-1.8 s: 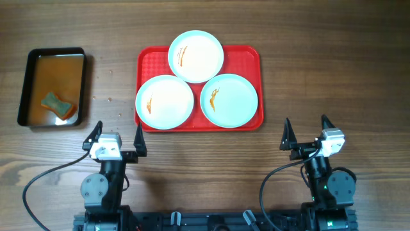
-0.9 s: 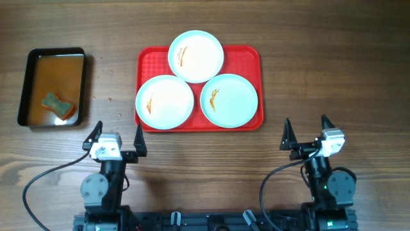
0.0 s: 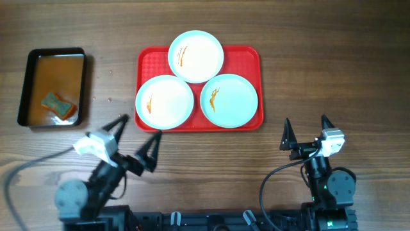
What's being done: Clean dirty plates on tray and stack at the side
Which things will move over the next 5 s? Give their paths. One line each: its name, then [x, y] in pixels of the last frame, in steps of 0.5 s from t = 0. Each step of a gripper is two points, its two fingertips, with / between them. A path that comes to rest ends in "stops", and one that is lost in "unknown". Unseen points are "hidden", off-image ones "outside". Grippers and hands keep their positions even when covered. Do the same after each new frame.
orange and green sponge: [58, 106] [58, 106] [58, 106] [58, 106] [59, 107] [61, 106] [55, 102] [52, 99] [55, 95] [56, 89] [56, 83]
robot's left gripper: [129, 115]/[160, 130] [59, 66]/[92, 45] [32, 106]/[44, 90] [49, 111]/[60, 97] [53, 116]/[62, 104] [62, 112]/[68, 104] [56, 108]/[56, 108] [38, 86]/[38, 86] [27, 50]/[27, 50] [47, 73]/[47, 73] [52, 81]/[52, 81]

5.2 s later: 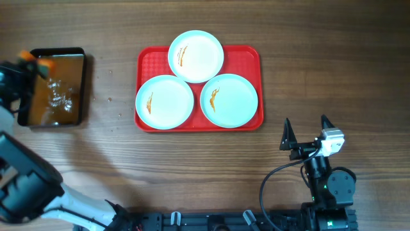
orange and green sponge: [37, 63] [58, 83] [54, 90] [40, 72] [25, 53] [15, 40] [9, 25] [45, 34] [152, 96] [152, 96] [155, 94]
robot's left gripper: [32, 61]/[32, 61] [54, 79]/[54, 79] [47, 85]/[47, 85] [26, 64]/[26, 64] [23, 57]/[23, 57] [36, 61]/[36, 61] [46, 79]/[46, 79] [81, 40]/[81, 40] [153, 90]/[153, 90] [153, 91]/[153, 91] [155, 88]/[155, 88]
robot's right gripper: [287, 119]/[321, 115] [287, 119]/[321, 115] [287, 119]/[321, 115] [287, 119]/[321, 115] [287, 119]/[321, 115] [287, 119]/[321, 115] [287, 119]/[321, 115] [286, 118]/[319, 114] [257, 79]/[281, 69] [184, 88]/[193, 85] [190, 92]/[192, 91]

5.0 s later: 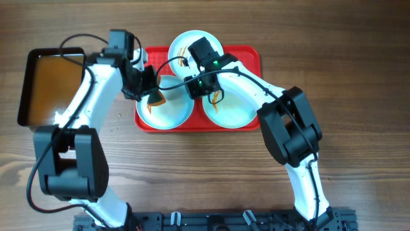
orange and green sponge: [155, 94] [169, 103] [169, 104] [166, 104] [152, 105] [157, 95] [140, 96] [83, 83] [68, 93] [69, 94] [72, 97]
pale blue plate: [165, 102] [166, 101] [166, 101] [166, 101] [165, 100] [164, 102] [163, 101] [165, 91] [159, 69] [188, 74] [274, 62]
robot's left gripper: [155, 88]/[155, 88] [167, 101]/[173, 99] [164, 100]/[171, 97] [166, 101]/[166, 101] [146, 102]/[146, 102] [161, 92]/[161, 92] [135, 98]/[135, 98] [67, 87]/[67, 87] [61, 93]/[61, 93] [61, 94]/[62, 94] [65, 97]/[65, 97]
robot's right gripper: [190, 92]/[192, 91] [192, 92]/[192, 92] [192, 92]/[192, 92] [192, 92]/[192, 92] [191, 93]/[192, 93] [191, 93]/[191, 93] [189, 94]/[189, 94] [189, 73]/[189, 73] [161, 50]/[161, 49] [221, 52]/[221, 52] [311, 69]/[311, 70]

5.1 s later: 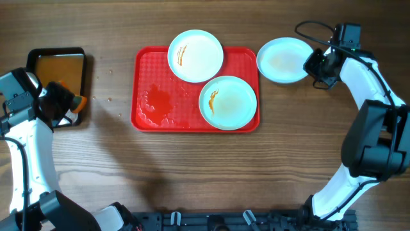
orange and green sponge: [72, 97] [91, 88] [123, 82] [124, 83] [142, 91] [154, 96] [147, 95] [156, 97] [118, 84] [70, 92] [67, 94]
pale blue plate: [195, 56] [195, 56] [195, 56] [181, 74] [167, 96] [165, 100] [164, 99] [164, 97] [162, 92] [170, 62] [197, 47]
robot's left gripper: [65, 97]/[65, 97] [95, 82]/[95, 82] [118, 81]/[118, 81] [118, 83]/[119, 83] [127, 87]/[127, 87] [166, 98]/[166, 98] [134, 103]/[134, 103] [162, 93]/[162, 93] [117, 87]/[117, 87] [59, 93]/[59, 93] [60, 94]/[60, 94]
robot's right gripper: [309, 68]/[311, 70] [217, 56]/[237, 56] [210, 61]/[230, 61] [203, 72]/[203, 72] [192, 91]/[192, 91] [192, 96]/[192, 96] [189, 98]/[189, 98] [192, 96]/[193, 96] [192, 93]/[192, 93] [183, 33]/[183, 33] [182, 41]/[182, 41]

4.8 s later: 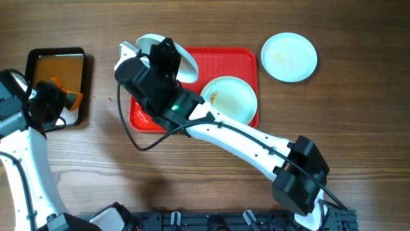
orange and green sponge: [67, 94] [68, 95] [77, 92] [103, 89] [130, 86] [171, 96] [194, 104] [188, 103] [180, 99] [190, 94] [163, 104]
pale blue plate: [168, 58] [255, 24] [290, 57] stops
pale blue plate: [228, 103] [228, 103] [228, 103] [218, 103] [209, 103] [196, 103] [189, 104] [187, 105] stops
robot's left gripper: [60, 94]/[60, 94] [62, 95]/[62, 95] [71, 91]/[71, 91] [84, 87]/[84, 87] [105, 84]/[105, 84] [172, 93]/[172, 93] [189, 103]/[189, 103] [188, 102]/[188, 102] [149, 99]/[149, 99] [187, 93]/[187, 93] [155, 93]/[155, 93]
robot's right gripper: [168, 40]/[168, 39] [291, 33]/[291, 33] [280, 53]/[292, 60] [240, 96]/[255, 91] [231, 100]/[236, 100] [224, 101]/[224, 101] [214, 103]/[214, 103] [214, 103]/[214, 103] [210, 106]/[210, 106] stops

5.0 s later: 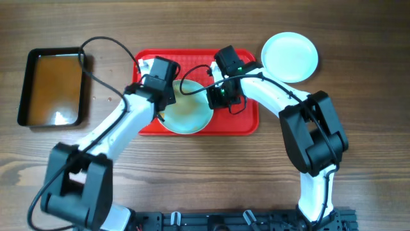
orange and green sponge: [163, 104] [169, 109] [112, 94] [62, 97] stops
pale blue plate: [185, 107] [186, 106] [190, 97] [195, 64] [197, 67] [232, 63] [268, 59] [290, 57] stops
robot's left gripper: [155, 93]/[155, 93] [160, 109]/[160, 109] [89, 82]/[89, 82] [56, 98]/[56, 98] [57, 98]/[57, 98] [60, 98]/[60, 98] [46, 83]/[46, 83] [38, 80]/[50, 57] [76, 91]/[86, 66] stops
robot's right gripper: [211, 106]/[212, 106] [212, 105]/[212, 105] [218, 96]/[218, 96] [203, 42]/[203, 42] [213, 54]/[213, 54] [324, 61]/[324, 61] [257, 67]/[272, 74] [228, 64]/[249, 64] [258, 107]/[294, 105] [245, 97]/[278, 95] [270, 104]/[302, 100]

